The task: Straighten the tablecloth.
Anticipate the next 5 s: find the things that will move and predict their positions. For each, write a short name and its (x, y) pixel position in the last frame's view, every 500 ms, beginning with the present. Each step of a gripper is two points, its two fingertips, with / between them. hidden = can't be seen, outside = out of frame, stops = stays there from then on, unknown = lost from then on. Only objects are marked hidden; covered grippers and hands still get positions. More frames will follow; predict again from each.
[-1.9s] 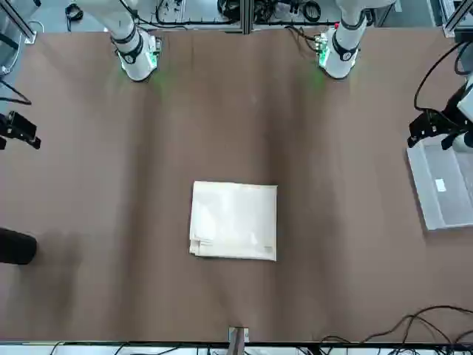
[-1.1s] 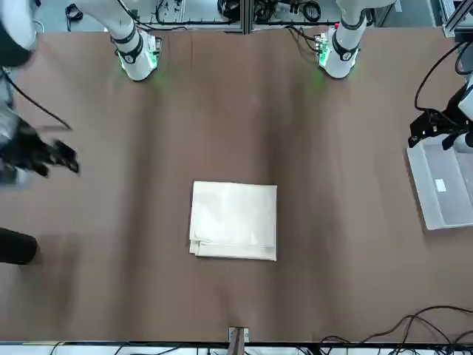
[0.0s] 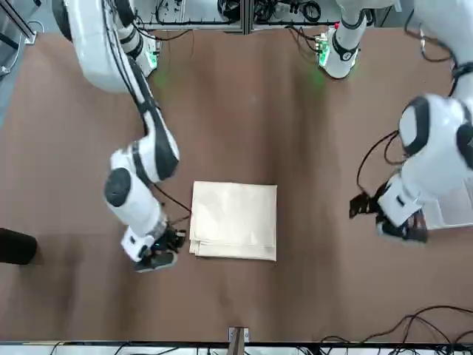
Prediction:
left gripper: (183, 240)/(180, 246) (196, 242)/(191, 248) (202, 243)/(197, 249) stops
right gripper: (350, 214)/(352, 218) (311, 242)/(314, 247) (281, 252)/(285, 257) (269, 249)/(274, 254) (266, 245)/(272, 251) (263, 241)/(269, 248) (265, 241)/(268, 245) (266, 238)/(267, 241) (260, 221)/(262, 223) (257, 203)/(259, 206) (249, 187)/(251, 189)

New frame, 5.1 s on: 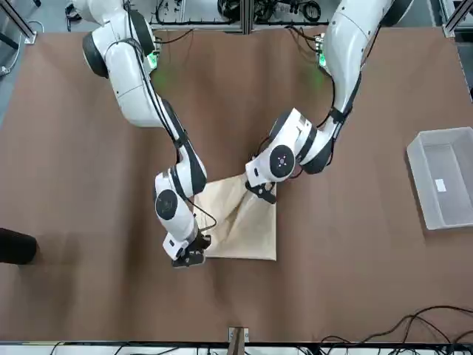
white tablecloth: (234, 217) (234, 212) (232, 202) (230, 188) stops
left gripper: (205, 243)/(200, 249) (205, 243)/(200, 249) (205, 243)/(200, 249) (205, 243)/(200, 249) (205, 243)/(200, 249) (204, 242)/(199, 248) (197, 234)/(194, 239) (190, 226)/(188, 231) (186, 215)/(184, 218) (192, 203)/(190, 206) (195, 196)/(193, 199)
right gripper: (248, 183)/(249, 186) (240, 166)/(241, 168) (235, 149)/(236, 151) (231, 132)/(232, 134) (231, 127)/(233, 129) (236, 129)/(241, 133) (264, 145)/(269, 149) (292, 161)/(296, 165) (327, 175)/(330, 179) (359, 167)/(362, 171) (380, 143)/(382, 147)

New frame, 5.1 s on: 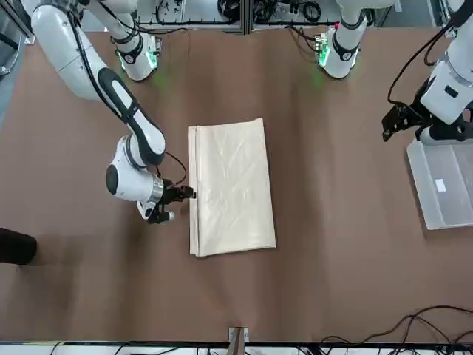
white tablecloth: (231, 188) (231, 188) (231, 188) (231, 188) (231, 188) (222, 188) (199, 190) (170, 192) (141, 193) (122, 194) (117, 195)
left gripper: (196, 195)/(194, 197) (198, 193)/(197, 196) (202, 193)/(199, 196) (208, 191)/(206, 194) (205, 192)/(203, 195) (194, 192)/(192, 195) (170, 191)/(169, 194) (142, 190)/(140, 193) (113, 188)/(111, 191) (92, 186)/(89, 191) (84, 186)/(76, 197)
right gripper: (384, 138)/(386, 142) (391, 139)/(393, 142) (393, 141)/(395, 144) stops

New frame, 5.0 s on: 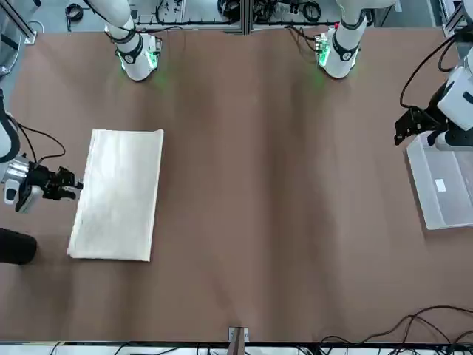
left gripper: (84, 186)/(76, 197) (84, 182)/(72, 198) (86, 182)/(77, 196) (89, 182)/(81, 193) (91, 182)/(85, 191) (92, 183)/(88, 189) (94, 183)/(91, 187) stops

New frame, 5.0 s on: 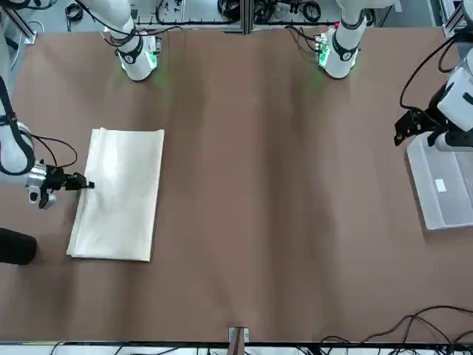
white tablecloth: (117, 195) (118, 195) (118, 195) (119, 195) (125, 196) (172, 193) (191, 191) stops
left gripper: (95, 184)/(93, 187) (102, 183)/(101, 187) (110, 183)/(109, 186) (132, 183)/(130, 186) (174, 180)/(172, 183) (235, 160)/(234, 164) (257, 164)/(256, 167) (225, 175)/(224, 179) (163, 180)/(161, 184) (92, 179)/(90, 183) (50, 161)/(48, 164)

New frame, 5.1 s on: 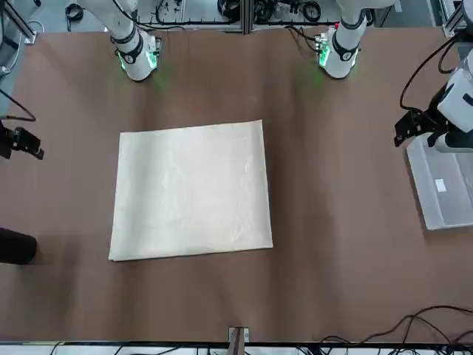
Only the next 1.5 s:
left gripper: (43, 156)/(41, 159) (38, 143)/(36, 146) stops

